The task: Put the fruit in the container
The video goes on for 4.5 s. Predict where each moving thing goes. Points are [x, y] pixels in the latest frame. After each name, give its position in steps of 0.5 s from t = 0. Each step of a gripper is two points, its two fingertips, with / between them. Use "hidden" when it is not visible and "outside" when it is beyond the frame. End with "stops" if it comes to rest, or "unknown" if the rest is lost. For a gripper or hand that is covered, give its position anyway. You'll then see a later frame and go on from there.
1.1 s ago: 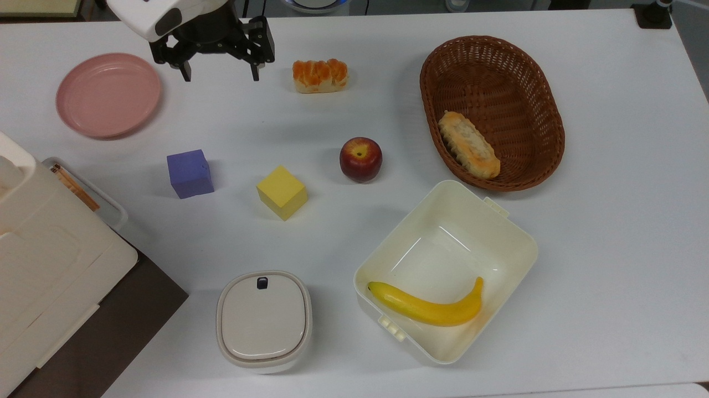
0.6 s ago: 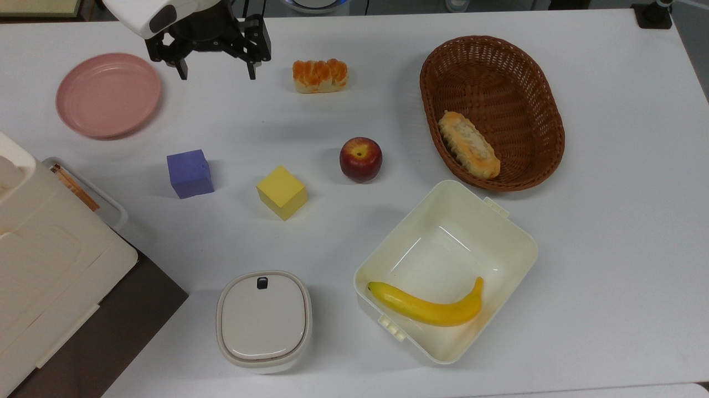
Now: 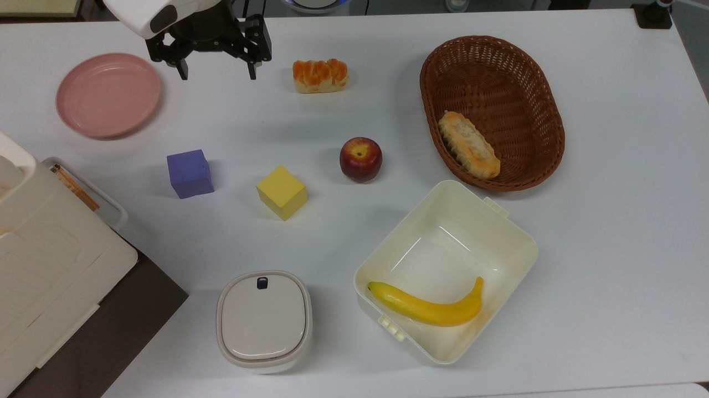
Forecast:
red apple: [360, 159] [360, 159] [360, 159] [360, 159] hidden hidden [357, 163] [367, 176] [424, 224] [433, 254]
gripper: [190, 75]/[252, 75] [212, 83]/[272, 80] [280, 110]/[334, 100] [328, 125]/[375, 109] [339, 144]/[383, 128] [343, 163]/[384, 148] [340, 165]/[378, 153] [344, 172]/[392, 170] [400, 213]/[455, 216] [392, 192]/[451, 197]

